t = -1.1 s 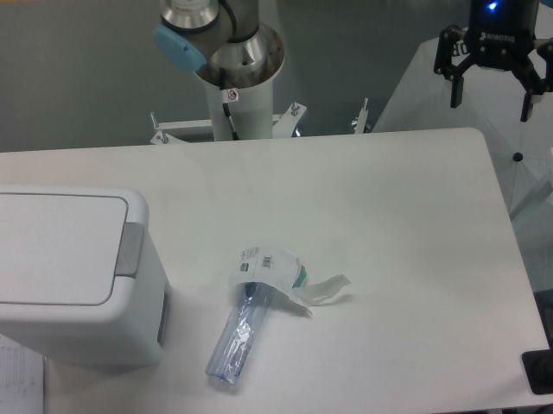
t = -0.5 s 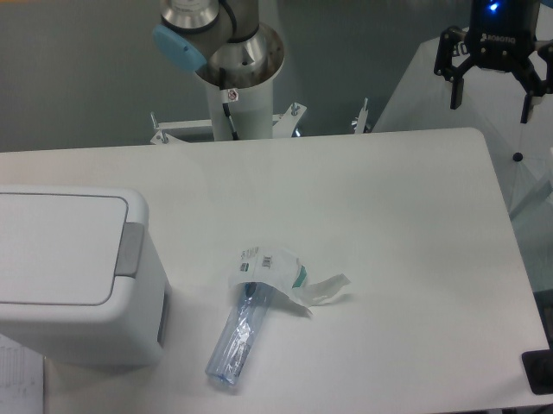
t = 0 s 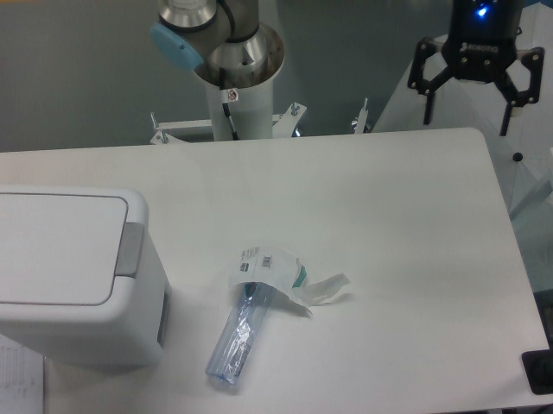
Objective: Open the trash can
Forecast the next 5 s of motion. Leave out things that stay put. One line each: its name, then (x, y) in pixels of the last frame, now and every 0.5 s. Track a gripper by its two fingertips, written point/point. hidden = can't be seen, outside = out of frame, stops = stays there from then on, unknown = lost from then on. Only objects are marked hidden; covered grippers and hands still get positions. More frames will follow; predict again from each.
gripper: (508, 129)/(436, 120) (448, 156)/(377, 147) (344, 188)/(277, 176) (279, 207)/(213, 197) (239, 245)/(171, 232) (215, 259)/(149, 245) (209, 264)/(142, 252) (206, 266)/(140, 255) stops

